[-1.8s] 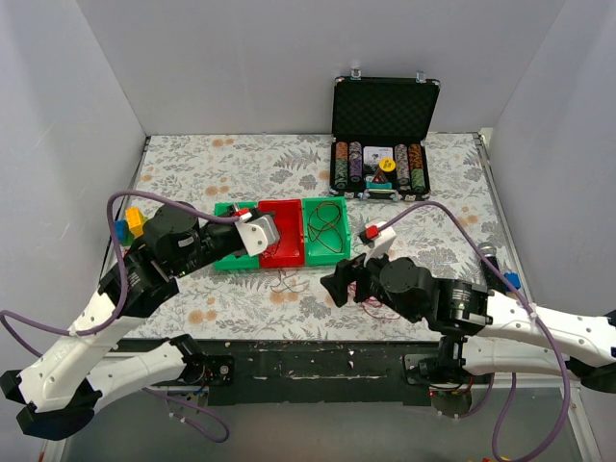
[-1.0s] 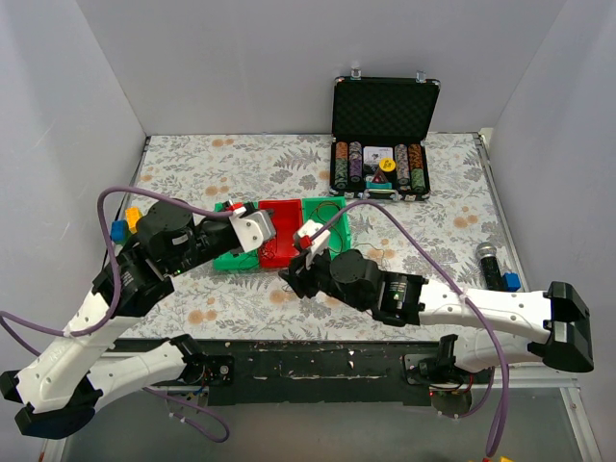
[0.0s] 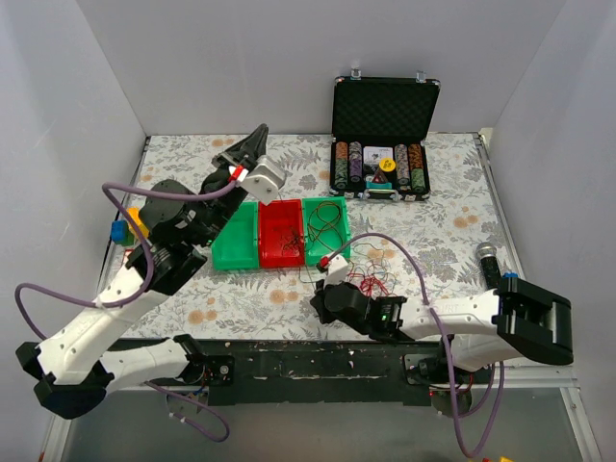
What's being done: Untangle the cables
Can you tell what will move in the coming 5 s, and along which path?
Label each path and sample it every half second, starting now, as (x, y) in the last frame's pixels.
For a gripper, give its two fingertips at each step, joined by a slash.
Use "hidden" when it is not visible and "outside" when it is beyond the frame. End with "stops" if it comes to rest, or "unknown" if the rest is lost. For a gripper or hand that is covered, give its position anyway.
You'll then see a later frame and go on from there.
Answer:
long black cable: (293, 247) (288, 233) (224, 260) (254, 257) (255, 257) (247, 260) (243, 262) (252, 261) (261, 260) (269, 263) (279, 269)
robot's left gripper: (262, 122)/(264, 124) (272, 66)/(274, 68) (202, 136)/(205, 138) (243, 158)/(245, 160) (241, 159)/(243, 161) (240, 160)/(242, 162) (233, 157)/(236, 160) (233, 160)/(235, 163) (246, 217)/(252, 228) (245, 217)/(263, 257) (260, 245)/(264, 272)
robot's right gripper: (313, 302)/(313, 302) (295, 298)/(295, 298) (298, 292)/(311, 282) (265, 282)/(279, 264) (261, 266)/(277, 251) (253, 266)/(267, 250) (241, 262)/(256, 246) (250, 242)/(250, 242) (282, 219)/(282, 219) (274, 234)/(274, 234) (278, 232)/(278, 232)

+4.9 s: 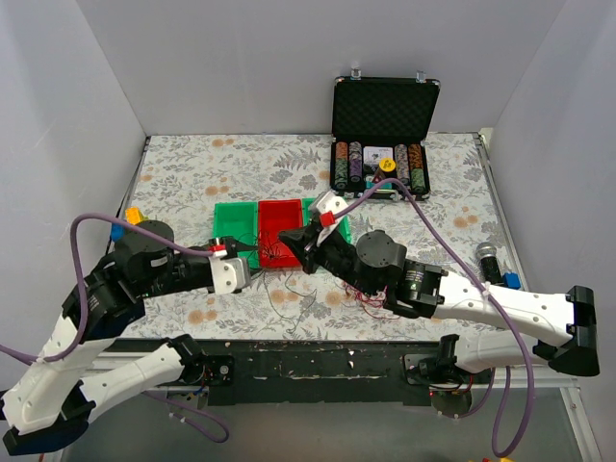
long black cable: (279, 269) (279, 269) (283, 274) (285, 278) (288, 290) (294, 280) (296, 266) (294, 258) (317, 249) (350, 235) (320, 255)
robot's left gripper: (261, 248)/(264, 267) (260, 239)/(264, 265) (270, 252)/(270, 254) (266, 244)/(267, 247) (274, 283)/(274, 286) (277, 280)/(277, 283) (270, 251)/(271, 254) (260, 256)/(261, 259) (259, 252)/(260, 255) (255, 260)/(256, 263) (255, 260)/(256, 262)
robot's right gripper: (278, 233)/(278, 233) (274, 234)/(274, 234) (270, 239)/(270, 239) (295, 224)/(295, 224) (301, 244)/(301, 244) (338, 216)/(338, 216) (330, 208)/(330, 208) (370, 182)/(370, 182) (401, 171)/(401, 171) (509, 139)/(509, 139) (398, 158)/(413, 154)

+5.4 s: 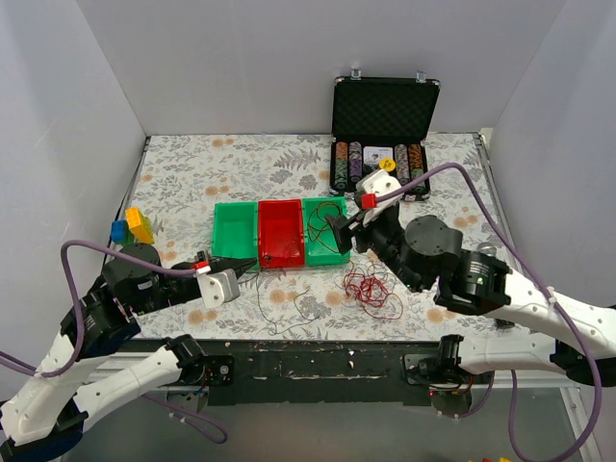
long black cable: (294, 274) (286, 284) (284, 283) (286, 277) (288, 270) (285, 248) (253, 215) (245, 195) (250, 201) (260, 214) (260, 228)
robot's left gripper: (257, 259)/(258, 261) (258, 258)/(258, 260) (258, 257)/(258, 259) (258, 253)/(259, 256) (258, 253)/(259, 256) (242, 208)/(243, 210) (191, 145)/(194, 145) (166, 104)/(170, 104) (173, 117)/(176, 117) (210, 168)/(212, 169) (218, 179)/(220, 179)
robot's right gripper: (325, 214)/(353, 193) (277, 260)/(294, 224) (282, 252)/(282, 252) (300, 239)/(300, 239) (319, 227)/(319, 227) (350, 196)/(350, 196) (337, 188)/(337, 188) (326, 199)/(326, 199) (328, 201)/(328, 201) (327, 206)/(327, 206) (320, 209)/(320, 209)

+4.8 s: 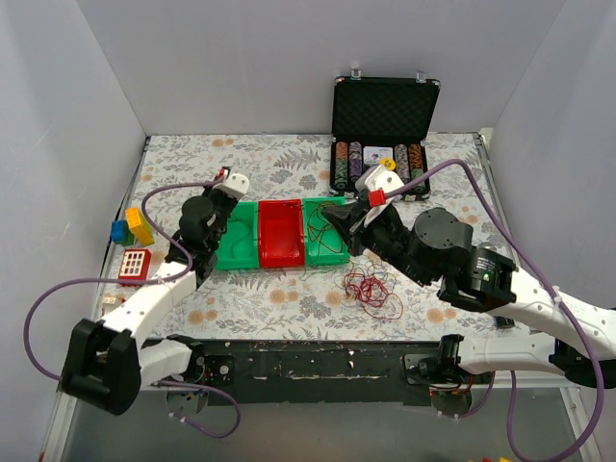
long black cable: (260, 226) (260, 231) (260, 231) (255, 231) (242, 219) (236, 210) (235, 213) (234, 221) (235, 226) stops
robot's left gripper: (220, 178)/(221, 179) (231, 201)/(233, 202) (238, 228)/(241, 230) (224, 202)/(251, 219) (191, 162)/(225, 172) (147, 168)/(179, 166) (146, 167)/(179, 166) (148, 170)/(180, 168) stops
robot's right gripper: (322, 209)/(322, 209) (314, 208)/(314, 208) (309, 205)/(309, 205) (304, 204)/(304, 204) (275, 190)/(275, 190) (235, 138)/(235, 138) (244, 158)/(244, 158) (245, 208)/(245, 208) (241, 224)/(241, 224) (228, 230)/(243, 222) (223, 210)/(247, 197)

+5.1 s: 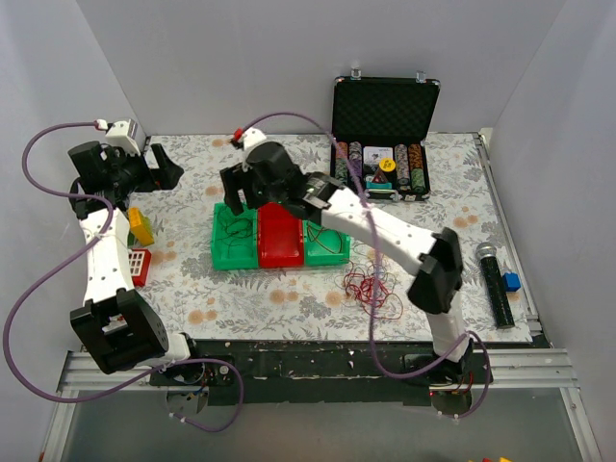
red cable: (371, 293) (371, 293) (371, 293) (346, 302) (345, 301) (343, 298) (340, 296) (336, 293) (327, 297) (318, 300) (317, 300)
thin white cable: (373, 277) (373, 277) (373, 277) (352, 290) (352, 289) (349, 281) (345, 273) (335, 273) (322, 282) (314, 286) (306, 279)
short black cable: (369, 260) (369, 260) hidden hidden (361, 283) (358, 276) (355, 268) (344, 267) (324, 272) (313, 272) (312, 269)
robot's left gripper: (150, 170)/(182, 169) (184, 179)/(210, 194) (249, 239)/(263, 265) (275, 259)/(284, 287) (289, 264)/(298, 291) (290, 260)/(299, 288) (287, 250)/(298, 281) (297, 222)/(307, 258) (313, 243)/(312, 280) (316, 256)/(316, 261) (313, 248)/(313, 249)
robot's right gripper: (227, 200)/(252, 187) (354, 251)/(379, 248) (360, 273)/(378, 273) (335, 290)/(339, 289) (342, 257)/(360, 254) (360, 261)/(379, 258) (364, 246)/(364, 246) (334, 237)/(334, 237) (306, 241)/(306, 241) (299, 236)/(299, 236) (329, 255)/(344, 236)

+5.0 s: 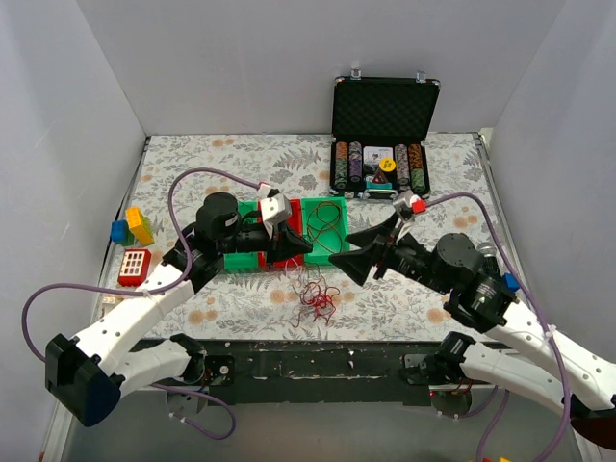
red cable: (317, 300) (315, 301) (313, 300) (302, 297) stops
thin white cable: (306, 279) (304, 272) (297, 267) (291, 288) stops
short black cable: (312, 269) (312, 258) (308, 241) (297, 210) (263, 202) (235, 204) (232, 214) (232, 222) (234, 229) stops
robot's left gripper: (313, 247)/(313, 249) (315, 229)/(316, 231) (312, 206)/(313, 208) (299, 169)/(300, 171) (249, 158)/(251, 159) (214, 165)/(216, 165) (215, 186)/(217, 187) (197, 178)/(199, 179) (225, 200)/(241, 211) (218, 171)/(249, 194) (237, 200)/(260, 224)
robot's right gripper: (329, 255)/(344, 237) (318, 288)/(334, 272) (295, 296)/(312, 275) (292, 299)/(312, 281) (299, 302)/(316, 287) (315, 303)/(332, 290) (320, 301)/(337, 289) (321, 302)/(339, 290) (321, 302)/(340, 290) (310, 303)/(330, 289) (304, 294)/(314, 286)

